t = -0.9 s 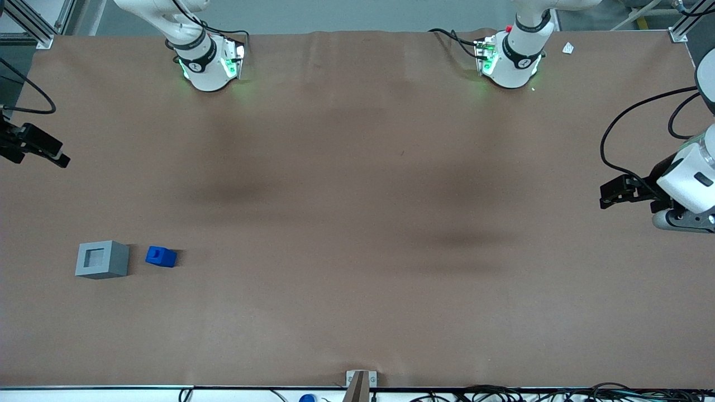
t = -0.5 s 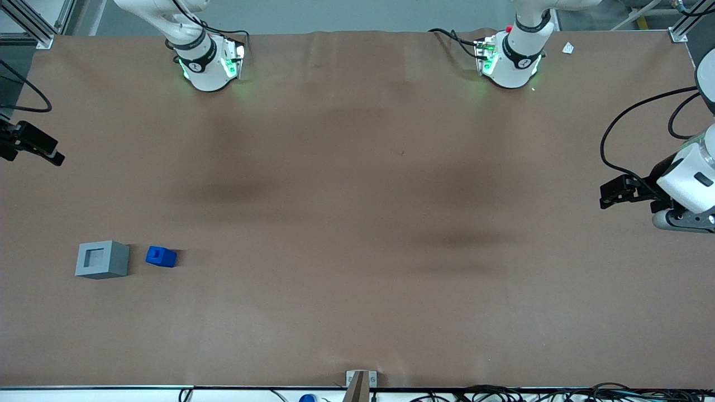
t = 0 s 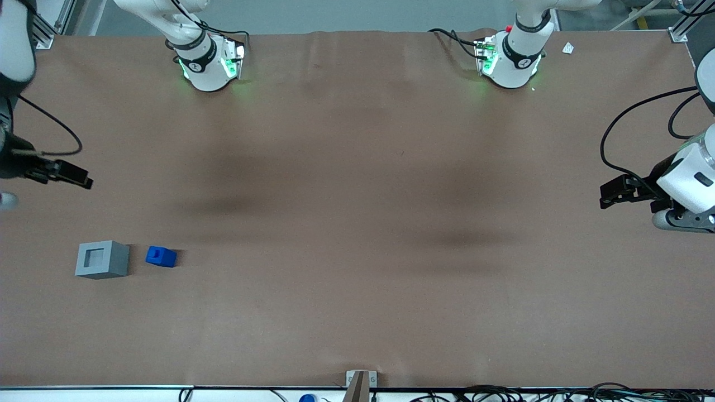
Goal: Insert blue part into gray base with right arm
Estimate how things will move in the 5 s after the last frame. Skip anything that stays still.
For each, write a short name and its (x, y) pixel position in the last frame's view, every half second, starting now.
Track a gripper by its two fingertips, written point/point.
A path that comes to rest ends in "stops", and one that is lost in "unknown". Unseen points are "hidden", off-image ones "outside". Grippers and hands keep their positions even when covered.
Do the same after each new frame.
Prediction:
blue block part: (161, 257) (161, 257) (161, 257) (161, 257) (160, 258) (142, 255) (112, 252) (93, 253) (88, 256) stops
left gripper: (93, 180)/(91, 189) (124, 225)/(123, 235) (149, 240)/(147, 250) (168, 253)/(167, 263) (166, 253)/(165, 263) (147, 251)/(146, 262) (115, 248)/(114, 259) (95, 249)/(94, 259) (90, 252)/(89, 262) stops

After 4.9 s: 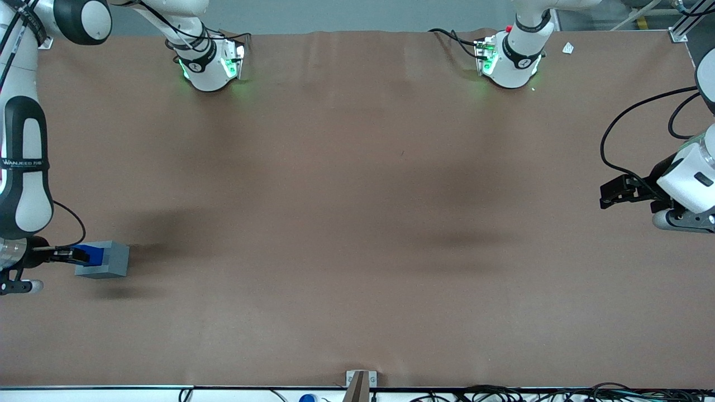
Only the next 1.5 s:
left gripper: (89, 252)/(88, 262) (93, 252)/(92, 263) (57, 233)/(55, 243) (41, 170)/(37, 180)

